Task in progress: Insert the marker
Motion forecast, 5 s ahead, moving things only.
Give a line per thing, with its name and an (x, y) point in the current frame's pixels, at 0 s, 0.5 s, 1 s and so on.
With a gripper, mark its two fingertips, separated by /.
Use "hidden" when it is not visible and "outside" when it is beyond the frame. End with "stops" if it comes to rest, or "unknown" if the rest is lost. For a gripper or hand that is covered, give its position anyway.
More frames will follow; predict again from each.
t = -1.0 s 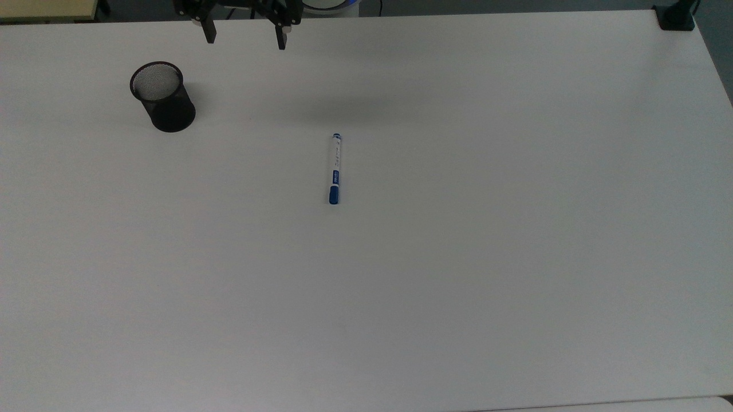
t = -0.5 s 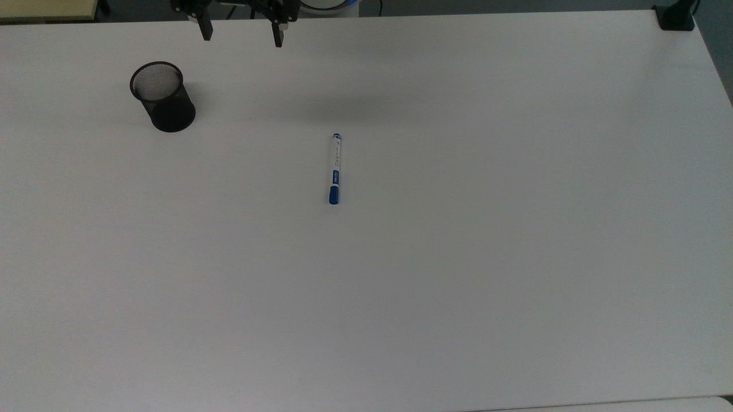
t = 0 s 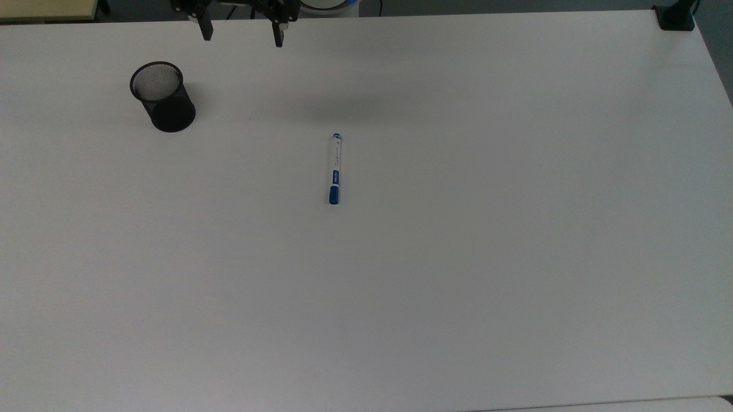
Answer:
blue and white marker: (336, 169) (336, 169) (336, 169) (336, 169) (336, 169) (258, 124) (184, 83) (148, 80) (142, 86) (148, 92) (158, 96)
gripper: (212, 38)/(277, 44) (230, 70)/(292, 65) (300, 140)/(354, 136) (324, 196)/(365, 197) (334, 200)/(343, 201) (251, 156)/(261, 158) (168, 102)/(178, 103) (129, 101)/(140, 102) (125, 107)/(135, 107) (136, 117)/(146, 118) (125, 112)/(151, 114)

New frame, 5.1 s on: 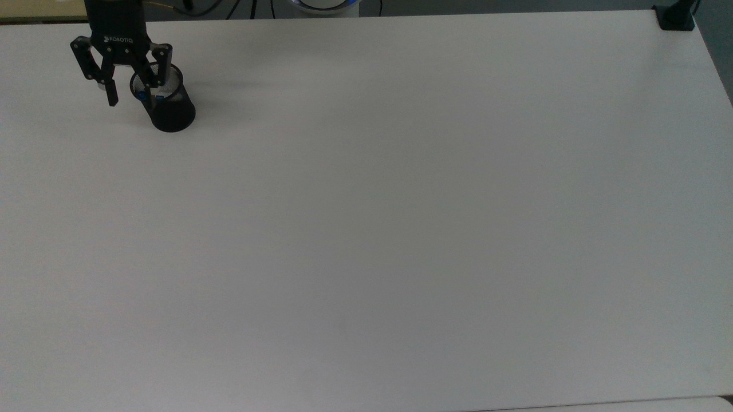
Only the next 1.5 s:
gripper: (119, 107)/(151, 110) (106, 58)/(162, 55) outside (201, 17)/(265, 18)

